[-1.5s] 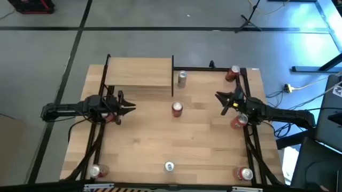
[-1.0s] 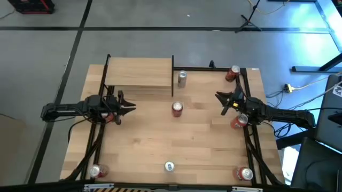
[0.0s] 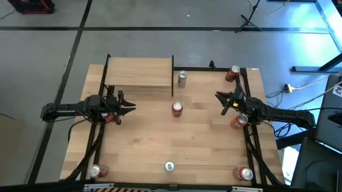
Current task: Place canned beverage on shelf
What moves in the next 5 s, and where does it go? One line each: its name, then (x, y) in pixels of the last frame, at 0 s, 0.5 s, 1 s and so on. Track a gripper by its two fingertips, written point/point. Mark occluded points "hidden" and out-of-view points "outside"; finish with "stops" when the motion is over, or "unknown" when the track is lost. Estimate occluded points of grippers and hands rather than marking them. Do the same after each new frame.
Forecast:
robot's left gripper: (136, 106)/(136, 109) (134, 97)/(134, 100) (123, 83)/(123, 85) (143, 77)/(144, 79) (161, 71)/(163, 76) (176, 82)/(180, 92) (178, 97)/(183, 106) (177, 100)/(182, 108) (176, 102)/(181, 110) (179, 105)/(183, 113) (178, 106)/(181, 114)
robot's right gripper: (215, 94)/(216, 93) (216, 94)/(217, 92) (219, 89)/(219, 88) (219, 89)/(220, 87) (219, 89)/(220, 88) (219, 90)/(219, 88) (217, 93)/(217, 91) stops

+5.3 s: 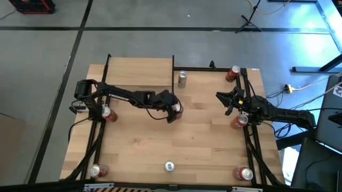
red soda can: (177, 111) (177, 113) (177, 113) (177, 113) (177, 113) (177, 113) (175, 110) (167, 101) (160, 95) (150, 87) (133, 72)
robot's left gripper: (177, 106)/(180, 115) (178, 105)/(181, 114) (178, 105)/(181, 115) (177, 105)/(181, 115) (178, 106)/(181, 116) (178, 106)/(181, 116) (176, 102)/(180, 109) (168, 92)/(172, 99) (158, 84)/(159, 91) (150, 77)/(149, 83) (131, 60)/(135, 67)
robot's right gripper: (216, 95)/(216, 93) (216, 95)/(216, 93) (216, 95)/(216, 93) (216, 95)/(216, 93) (216, 95)/(216, 93) (215, 95)/(216, 93) (215, 95)/(216, 93) (216, 95)/(216, 93) (207, 90)/(208, 88) (184, 84)/(185, 82) (185, 75)/(186, 73)

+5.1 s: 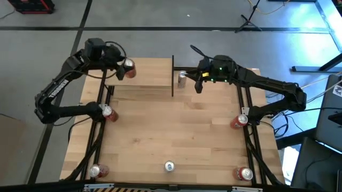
red soda can: (129, 68) (138, 75) (142, 80) (146, 85) (151, 89) (155, 89) (160, 70) (158, 65) (161, 67) (163, 69) (164, 70)
robot's left gripper: (128, 59)/(133, 66) (139, 66)/(140, 72) (146, 78)/(144, 85) (149, 82)/(145, 90) (153, 77)/(150, 85) (158, 78)/(154, 87) (137, 59)/(141, 69) (125, 56)/(131, 65) (127, 57)/(133, 66) stops
robot's right gripper: (185, 74)/(186, 72) (184, 73)/(184, 71) (163, 88)/(163, 78) (152, 93)/(152, 81) (151, 97)/(151, 85) (151, 96)/(151, 87) (154, 73)/(159, 65) (153, 66)/(159, 60) (158, 69)/(165, 64) stops

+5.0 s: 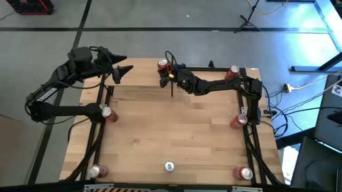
red soda can: (239, 122) (239, 122) (239, 122) (239, 122) (239, 122) (239, 122) (239, 122) (239, 122) (229, 119) (213, 117) (197, 117)
robot's right gripper: (159, 71)/(166, 67) (158, 72)/(166, 67) (159, 71)/(169, 63) (181, 81)/(187, 70) (219, 113)/(224, 103) (231, 118)/(236, 107) (237, 122)/(240, 111) (242, 124)/(245, 113) (238, 121)/(240, 114) (216, 116)/(218, 109) (202, 118)/(203, 111)

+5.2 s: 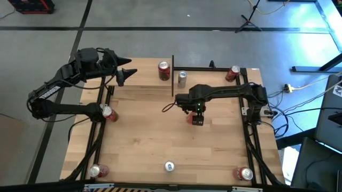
robot's left gripper: (132, 61)/(137, 70) (132, 61)/(137, 70) (132, 61)/(137, 70) (131, 60)/(137, 68) (131, 60)/(137, 68) (131, 60)/(137, 68) (131, 60)/(137, 69) (146, 71)/(151, 80) (154, 72)/(161, 79) (152, 67)/(160, 73) (149, 64)/(158, 69)
robot's right gripper: (198, 119)/(200, 109) (199, 112)/(201, 100) (217, 76)/(224, 66) (231, 62)/(240, 54) (231, 67)/(240, 60) (233, 69)/(241, 61) (214, 68)/(222, 60) (179, 62)/(185, 53) (171, 59)/(176, 50) (167, 64)/(172, 54) (170, 67)/(175, 57)

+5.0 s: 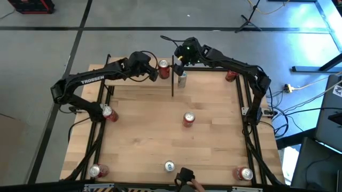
robot's left gripper: (149, 64)/(158, 69) (149, 62)/(157, 68) (150, 61)/(158, 67) (151, 61)/(159, 67) (149, 59)/(157, 65) (136, 64)/(144, 72) (136, 67)/(143, 76) (136, 68)/(143, 77) stops
robot's right gripper: (170, 67)/(175, 57) (169, 70)/(173, 59) (170, 66)/(175, 56) (171, 68)/(176, 57) (172, 66)/(177, 56) (198, 64)/(205, 54) (225, 64)/(235, 57) (227, 68)/(237, 62) (231, 72)/(238, 66) (230, 73)/(237, 67) (227, 76)/(233, 71)

